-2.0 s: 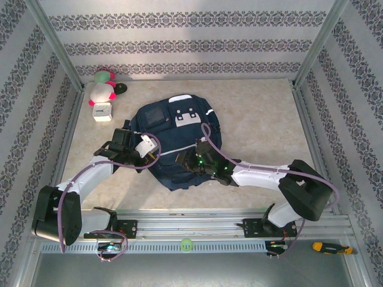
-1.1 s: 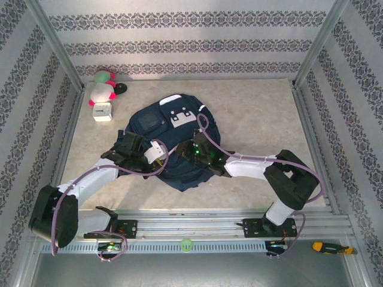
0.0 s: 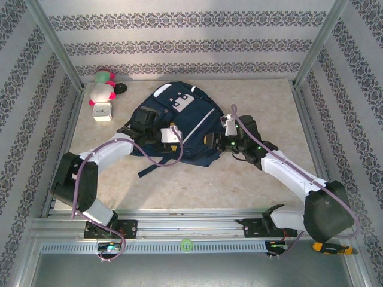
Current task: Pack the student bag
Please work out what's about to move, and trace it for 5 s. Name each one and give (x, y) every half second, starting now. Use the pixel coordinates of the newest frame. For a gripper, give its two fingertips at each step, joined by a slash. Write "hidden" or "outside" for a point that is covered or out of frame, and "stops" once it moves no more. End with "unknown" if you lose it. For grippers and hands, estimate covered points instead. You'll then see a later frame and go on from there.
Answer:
navy blue backpack: (179, 126) (179, 126) (180, 126) (181, 127) (178, 130) (177, 132) (176, 133) (175, 133) (180, 130) (190, 130) (192, 130)
robot's left gripper: (175, 129)/(175, 146) (176, 139)/(176, 139) (178, 136)/(178, 136) (181, 137)/(181, 137) (183, 137)/(183, 137) (182, 138)/(182, 138) (176, 139)/(178, 145) (142, 144)/(153, 144) (137, 146)/(147, 143) (148, 120)/(159, 124) (193, 139)/(192, 153)
robot's right gripper: (205, 139)/(210, 140) (207, 145)/(214, 145) (193, 153)/(200, 153) (185, 143)/(194, 143) (192, 137)/(196, 137) (202, 137)/(202, 137) (207, 140)/(207, 140) (206, 148)/(206, 148) (195, 159)/(195, 159) stops

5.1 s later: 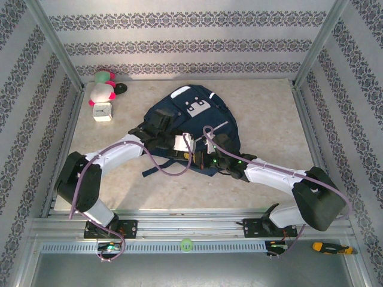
navy blue backpack: (192, 130) (191, 132) (188, 136) (182, 139) (179, 141) (177, 142) (176, 143) (175, 142) (171, 145) stops
robot's left gripper: (193, 142)/(191, 155) (190, 148)/(190, 149) (180, 153)/(180, 153) (155, 144)/(157, 155) (185, 148)/(186, 162) (177, 151)/(177, 151) (179, 148)/(181, 164) (194, 155)/(194, 156) (180, 157)/(180, 158) stops
robot's right gripper: (194, 158)/(194, 158) (200, 154)/(200, 154) (216, 151)/(216, 151) (194, 161)/(194, 161) (194, 160)/(194, 160) (211, 150)/(211, 150) (210, 154)/(210, 154) (210, 153)/(210, 153) (199, 158)/(201, 157) (195, 160)/(199, 156) (194, 163)/(198, 157)

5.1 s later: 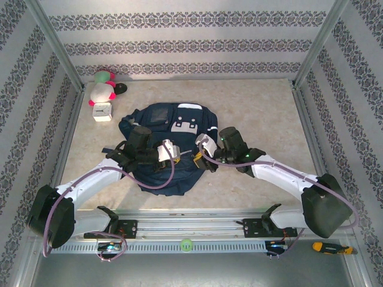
navy blue backpack: (170, 146) (170, 146) (169, 145) (170, 144) (173, 140) (187, 131) (198, 127) stops
robot's left gripper: (179, 158)/(179, 158) (179, 157)/(179, 158) (171, 139)/(179, 152) (132, 133)/(149, 132) (139, 163)/(146, 162) (166, 150)/(172, 150) (167, 144)/(179, 143) (121, 121)/(146, 121) (112, 142)/(134, 142) (112, 138)/(134, 138) (115, 133)/(135, 135)
robot's right gripper: (194, 161)/(196, 158) (198, 149)/(198, 149) (204, 141)/(214, 136) (188, 141)/(203, 135) (192, 162)/(205, 159) (217, 147)/(229, 149) (224, 144)/(238, 146) (254, 123)/(277, 125) (255, 145)/(277, 146) (250, 139)/(272, 139) (246, 130)/(266, 130)

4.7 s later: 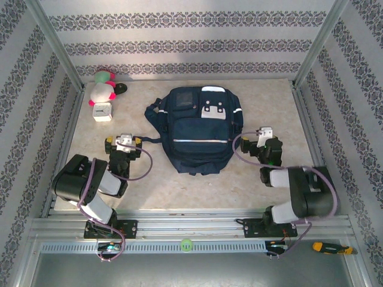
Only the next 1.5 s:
robot's left gripper: (113, 137)/(135, 139) (109, 127)/(130, 127) (114, 132)/(134, 133) (115, 132)/(135, 134)

